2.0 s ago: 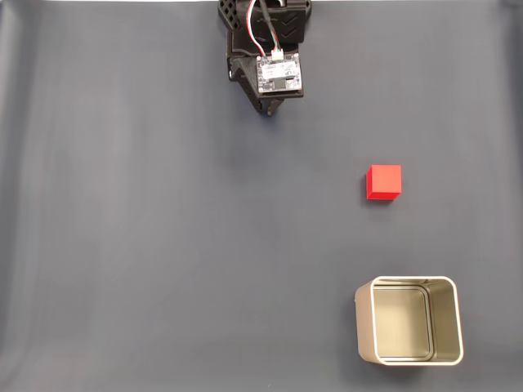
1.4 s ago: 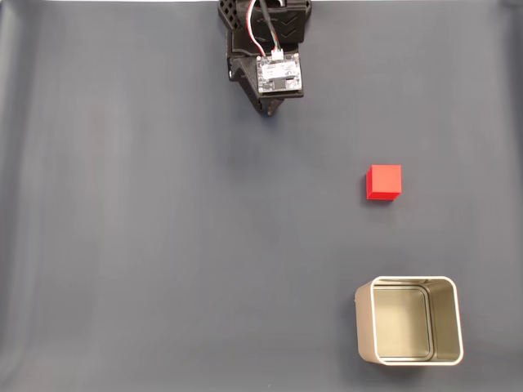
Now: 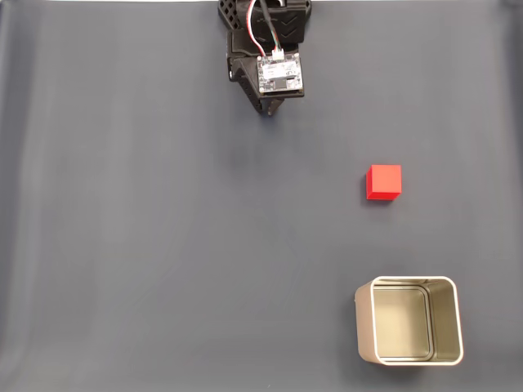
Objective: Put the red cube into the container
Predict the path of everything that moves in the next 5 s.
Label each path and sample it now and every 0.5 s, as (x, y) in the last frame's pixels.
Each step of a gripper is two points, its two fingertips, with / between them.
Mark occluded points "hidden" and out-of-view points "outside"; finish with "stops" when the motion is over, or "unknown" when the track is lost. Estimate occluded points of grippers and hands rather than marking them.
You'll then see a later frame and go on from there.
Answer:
red cube: (383, 182) (383, 182) (383, 182) (383, 182) (383, 182) (383, 182) (383, 182) (383, 182) (380, 188) (381, 185) (400, 210)
gripper: (261, 103)/(261, 103) (262, 135)/(262, 135) (276, 137)/(276, 137) (324, 121)/(332, 120) (351, 143)/(409, 136) (358, 162)/(420, 159) (357, 173)/(416, 174) (360, 180)/(419, 183) (363, 182)/(387, 183) (363, 181)/(382, 182) (384, 173)/(404, 169)

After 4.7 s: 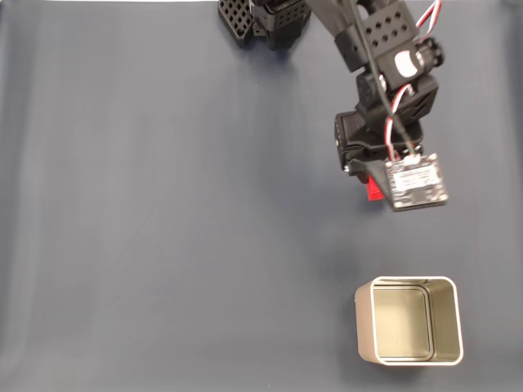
red cube: (385, 180) (407, 225) (430, 270) (428, 304) (420, 308) (407, 309) (402, 311) stops
gripper: (366, 177)/(385, 176) (390, 190)/(412, 185) (407, 269)/(430, 264) (408, 306)/(432, 301) (405, 312)/(428, 308) (405, 313)/(456, 306) (401, 313)/(481, 304) (397, 315)/(473, 308) (349, 292)/(350, 292) (303, 192)/(303, 192) (271, 155)/(271, 155)

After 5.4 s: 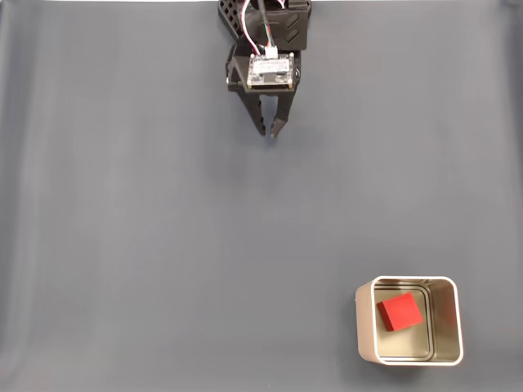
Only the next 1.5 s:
gripper: (264, 131)/(264, 131) (263, 104)/(263, 104) stops

